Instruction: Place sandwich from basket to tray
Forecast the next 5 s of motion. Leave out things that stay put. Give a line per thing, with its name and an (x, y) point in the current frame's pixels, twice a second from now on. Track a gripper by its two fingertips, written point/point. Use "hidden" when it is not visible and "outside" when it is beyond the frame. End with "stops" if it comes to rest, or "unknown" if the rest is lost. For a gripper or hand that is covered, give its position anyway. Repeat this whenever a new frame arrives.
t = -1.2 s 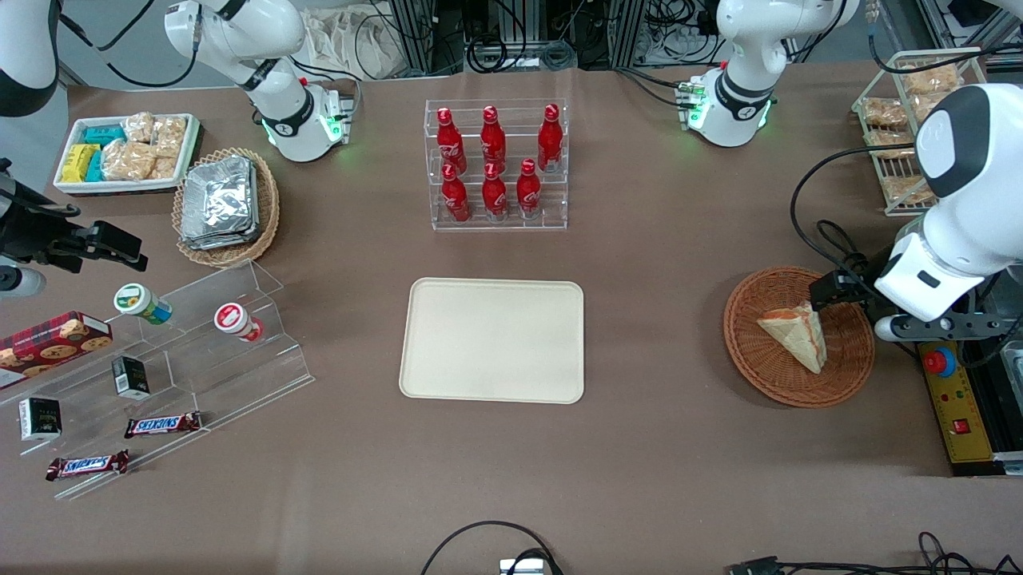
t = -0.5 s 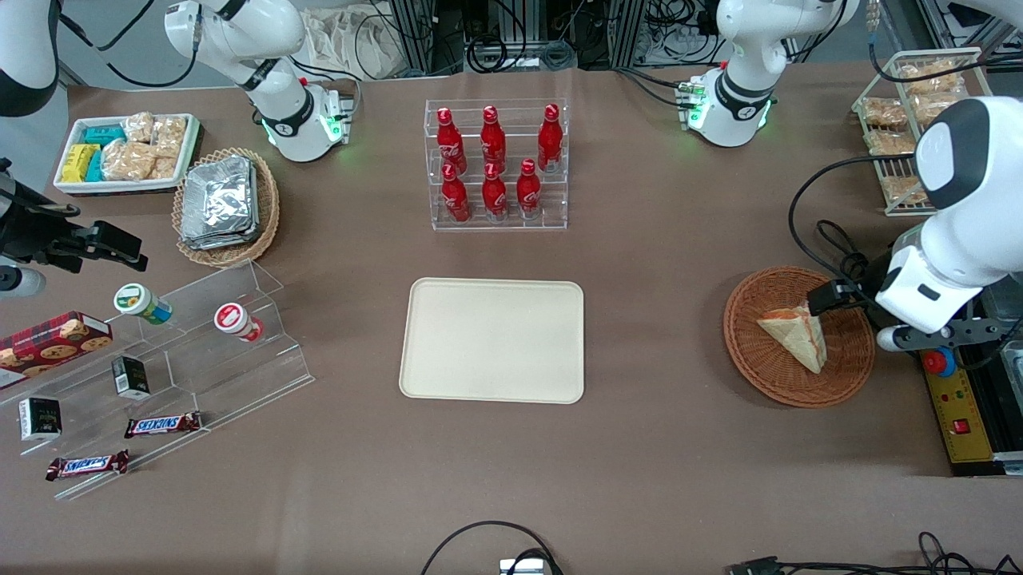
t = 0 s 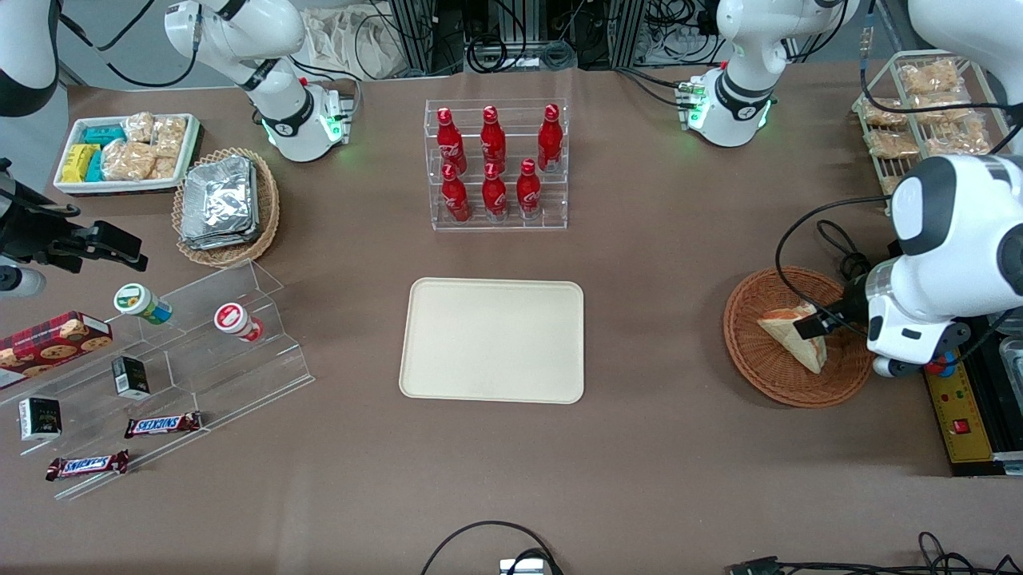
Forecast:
triangular sandwich: (798, 335) (798, 335) (798, 335) (798, 336) (803, 342) (811, 348) (803, 344) (717, 351) (602, 361) (561, 366) (555, 367)
gripper: (799, 326)/(842, 301) (791, 336)/(822, 305) (793, 336)/(819, 305) (783, 335)/(808, 306) (790, 335)/(802, 324) (805, 331)/(812, 325) (820, 323)/(832, 320) (689, 311)/(701, 312) (592, 335)/(603, 335) (549, 348)/(559, 349) (550, 351)/(563, 351)

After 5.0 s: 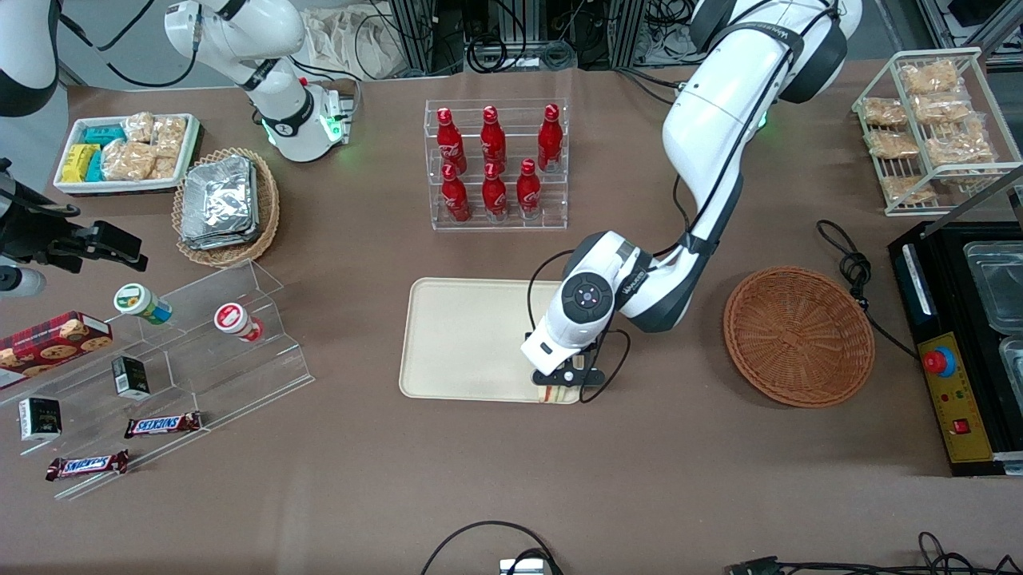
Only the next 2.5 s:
gripper: (551, 351)/(562, 351) (536, 349)/(577, 349) (546, 329)/(592, 330) (603, 286)/(651, 284) (739, 252)/(796, 256) unknown

